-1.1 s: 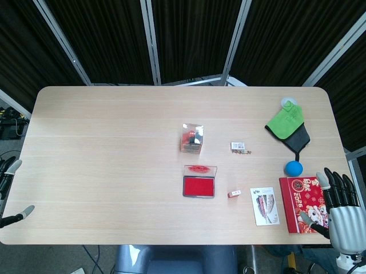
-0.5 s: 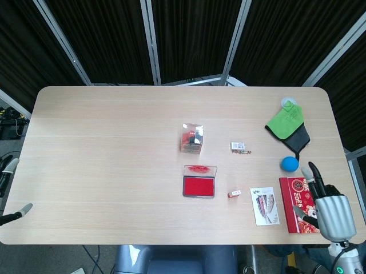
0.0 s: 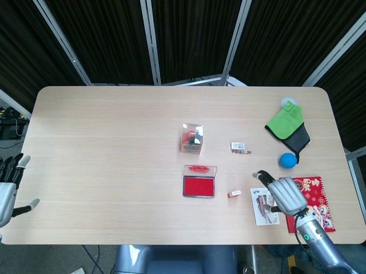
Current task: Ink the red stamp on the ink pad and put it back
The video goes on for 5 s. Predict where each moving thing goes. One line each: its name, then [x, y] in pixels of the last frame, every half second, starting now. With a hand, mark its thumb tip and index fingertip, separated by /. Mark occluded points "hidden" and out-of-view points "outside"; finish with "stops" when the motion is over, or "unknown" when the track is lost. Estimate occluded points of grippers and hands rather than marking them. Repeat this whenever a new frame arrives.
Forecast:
small red and white stamp: [234, 194] [234, 194] [234, 194] [234, 194] [234, 194] [229, 190] [216, 182] [203, 185] stops
right robot hand: [264, 206]/[253, 175] [251, 204]/[243, 184] [240, 200]/[233, 185] [237, 198]/[232, 187] [234, 196]/[230, 190] [228, 193]/[224, 187] [214, 185]/[210, 178] [202, 189]/[195, 180] stops

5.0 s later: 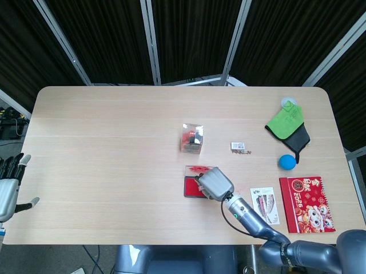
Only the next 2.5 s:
small red and white stamp: [205, 187] [228, 185] [232, 188] stops
right robot hand: [203, 191]/[197, 181] [228, 188]/[224, 181] [232, 190]/[228, 184] [235, 194]/[230, 184] [237, 196]/[227, 182] [245, 190]/[239, 171]

